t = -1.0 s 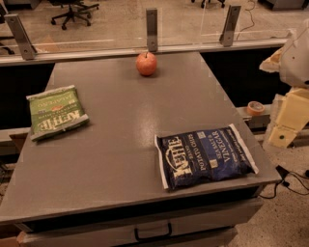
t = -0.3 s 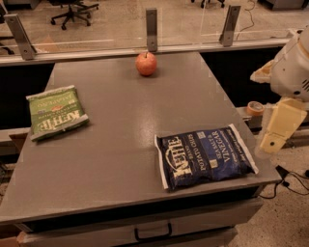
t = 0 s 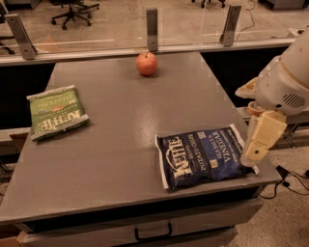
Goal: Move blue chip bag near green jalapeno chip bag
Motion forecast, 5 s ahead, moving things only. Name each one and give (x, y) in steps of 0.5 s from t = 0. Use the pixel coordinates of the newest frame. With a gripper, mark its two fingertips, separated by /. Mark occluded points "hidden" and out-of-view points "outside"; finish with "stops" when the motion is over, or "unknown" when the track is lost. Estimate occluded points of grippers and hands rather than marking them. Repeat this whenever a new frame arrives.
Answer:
blue chip bag: (205, 157) (205, 157) (204, 158) (200, 165) (200, 163) (205, 145) (211, 126) (178, 130) (141, 130) (121, 124) (111, 116)
robot gripper: (247, 163)/(237, 93) (235, 172)/(226, 109) (222, 171)/(216, 125) (217, 159)/(214, 136) (216, 150)/(216, 138) (222, 130)/(222, 121) (227, 110)/(227, 104) (196, 115)/(196, 109) (160, 115)/(160, 110) (141, 112)/(142, 107) (131, 109)/(132, 104)

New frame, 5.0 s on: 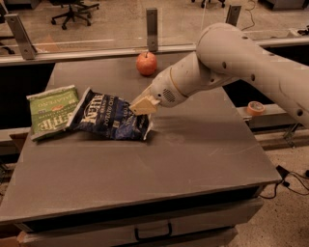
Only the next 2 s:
robot gripper: (131, 109)/(132, 104) (131, 111)/(134, 103) (130, 118)/(137, 101) (151, 112)/(167, 71) (194, 94)/(206, 37)

